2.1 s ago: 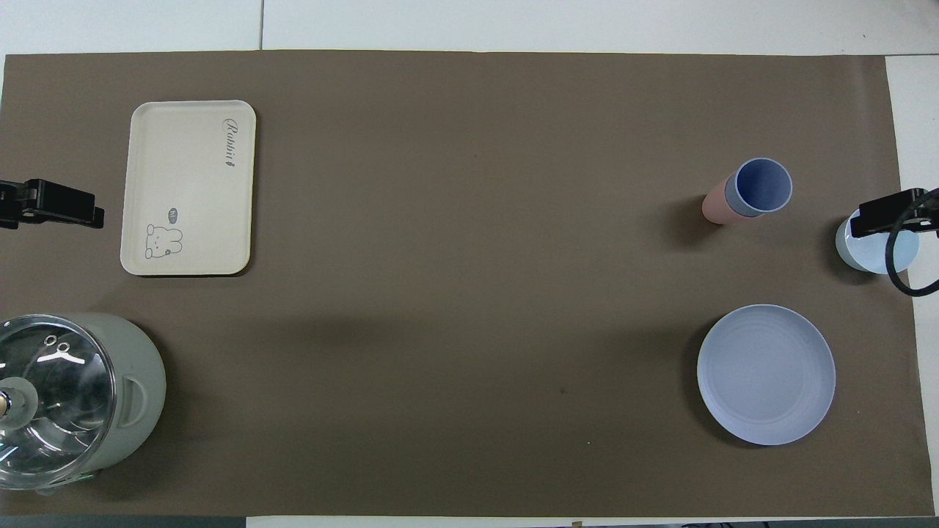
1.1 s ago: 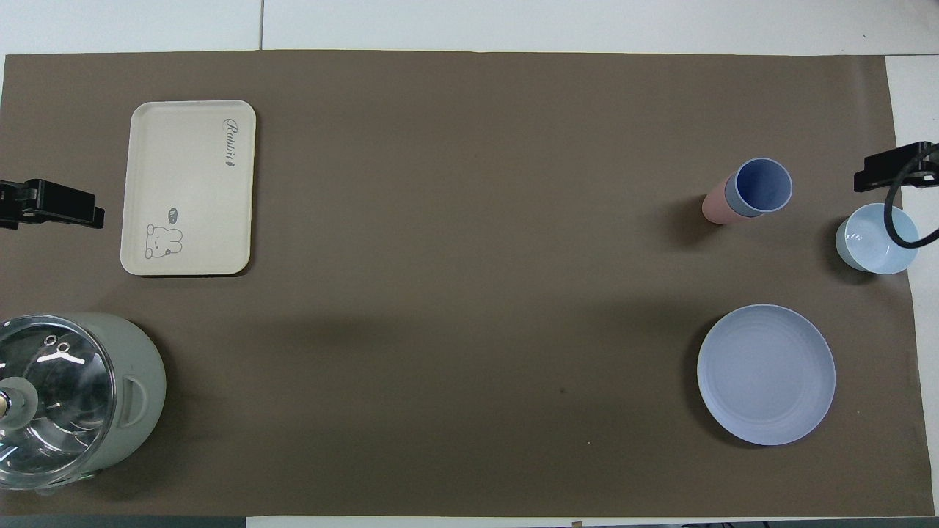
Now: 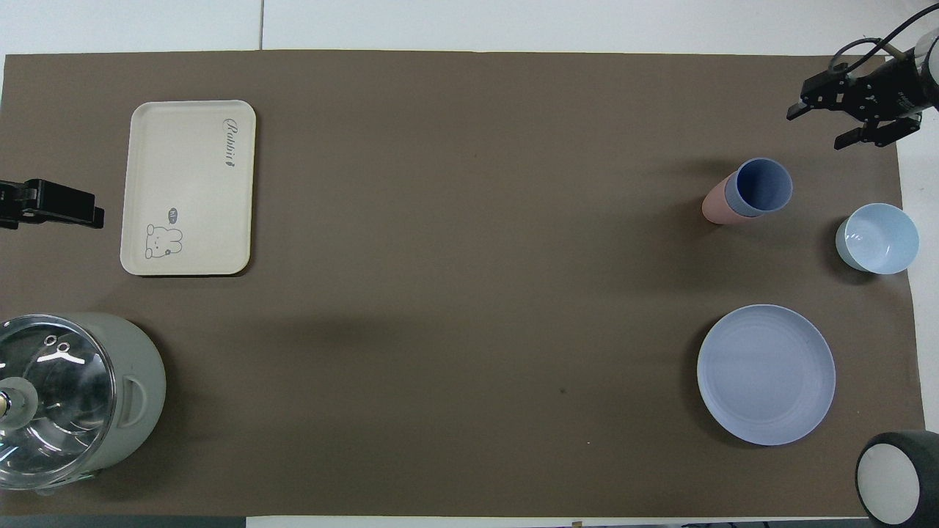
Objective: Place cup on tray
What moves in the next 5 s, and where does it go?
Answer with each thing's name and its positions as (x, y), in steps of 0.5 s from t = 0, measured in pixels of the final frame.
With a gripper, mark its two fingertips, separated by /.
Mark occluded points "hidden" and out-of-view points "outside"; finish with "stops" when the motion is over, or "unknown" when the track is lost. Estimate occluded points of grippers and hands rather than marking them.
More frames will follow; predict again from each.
blue cup: (751, 191) (751, 191) (751, 191) (751, 191) (751, 191) (747, 193) (750, 192) (764, 186) (704, 204) (596, 190) (462, 211)
pink cup: (735, 198) (735, 198) (735, 198) (735, 198) (734, 198) (732, 199) (733, 198) (741, 192) (685, 210) (588, 200) (462, 219)
robot's left gripper: (93, 216)/(14, 217) (93, 216)/(14, 218) (93, 216)/(14, 218) (93, 216)/(14, 218) (93, 216)/(14, 218) (93, 216)/(14, 218) (93, 216)/(14, 218) (93, 216)/(14, 218) (93, 216)/(14, 218) (91, 216)/(12, 218) (175, 197)/(102, 218)
robot's right gripper: (836, 141)/(790, 114) (814, 170)/(773, 136) (788, 197)/(755, 157) (769, 207)/(739, 164) (754, 214)/(726, 170) (735, 222)/(711, 180) (728, 225)/(708, 186) (739, 218)/(723, 174) (686, 239)/(670, 194) (581, 232)/(566, 185) (460, 249)/(454, 200)

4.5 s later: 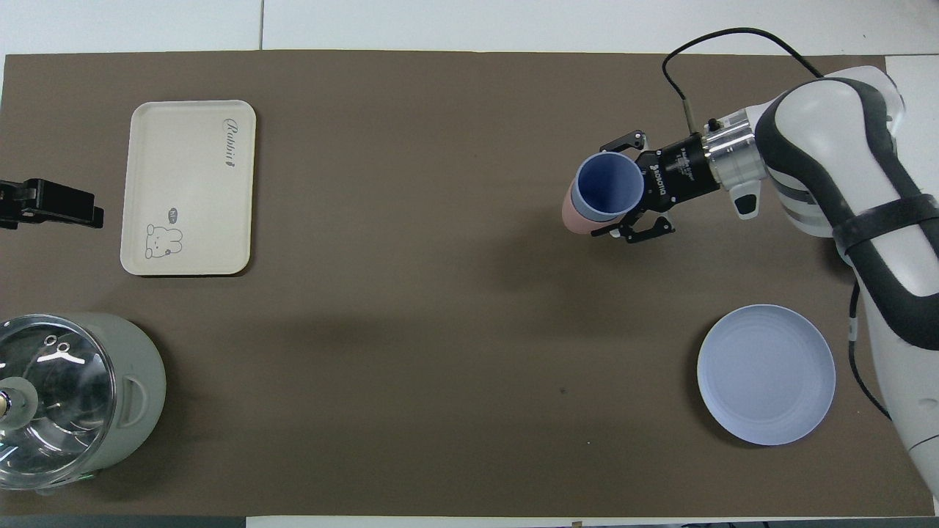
blue cup: (603, 189) (469, 210) (406, 227) (392, 228) (393, 227) (392, 224) (352, 214) (270, 197) (187, 179) (155, 178) (172, 188)
pink cup: (594, 199) (469, 218) (409, 233) (397, 234) (398, 233) (398, 231) (417, 221) (456, 201) (495, 181) (600, 165) (696, 185)
robot's left gripper: (92, 216)/(12, 218) (163, 198)/(89, 217) (334, 195)/(268, 224) (399, 203)/(339, 234) (387, 215)/(339, 241) (367, 229)/(361, 232) (360, 229)/(357, 231) (281, 216)/(277, 218) (139, 187)/(136, 188) (129, 182)/(126, 183) (147, 193)/(145, 194)
robot's right gripper: (588, 232)/(574, 185) (465, 247)/(460, 199) (408, 266)/(406, 216) (394, 265)/(395, 215) (396, 264)/(396, 214) (396, 263)/(397, 213) (396, 264)/(397, 214) (401, 261)/(403, 212) (464, 220)/(470, 173) (591, 193)/(595, 146) (705, 219)/(704, 172)

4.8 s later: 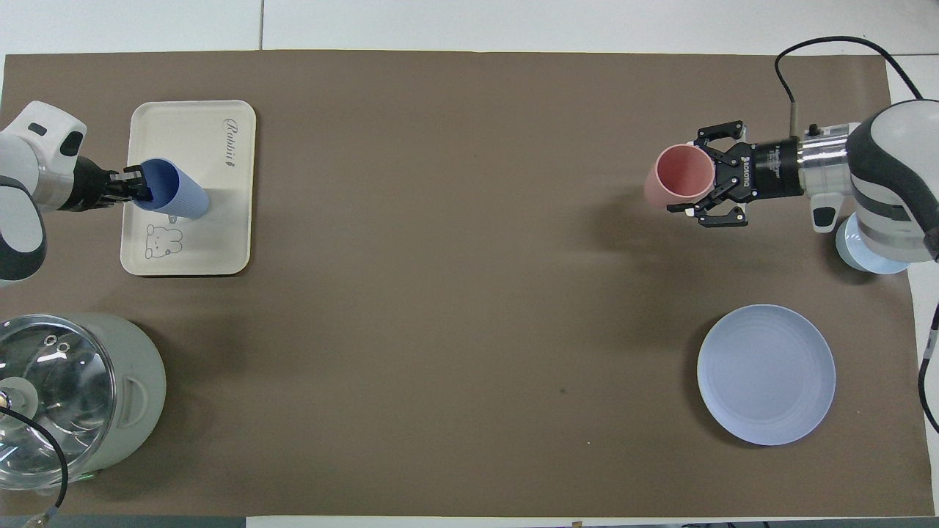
pink cup: (679, 177) (734, 201) (723, 206) stops
robot's left gripper: (146, 193)/(144, 194) (150, 188)/(145, 190) (161, 176)/(107, 180) (151, 194)/(80, 194) (116, 218)/(37, 217) (115, 219)/(36, 218) (114, 219)/(34, 218) (110, 220)/(30, 219) stops
robot's right gripper: (670, 208)/(670, 162) (725, 230)/(721, 186) (714, 234)/(704, 192) (717, 236)/(705, 187) (742, 244)/(727, 195) (796, 243)/(772, 192) (781, 238)/(740, 188) (775, 236)/(711, 201) (869, 256)/(789, 242) (914, 266)/(831, 258) outside/(865, 252)

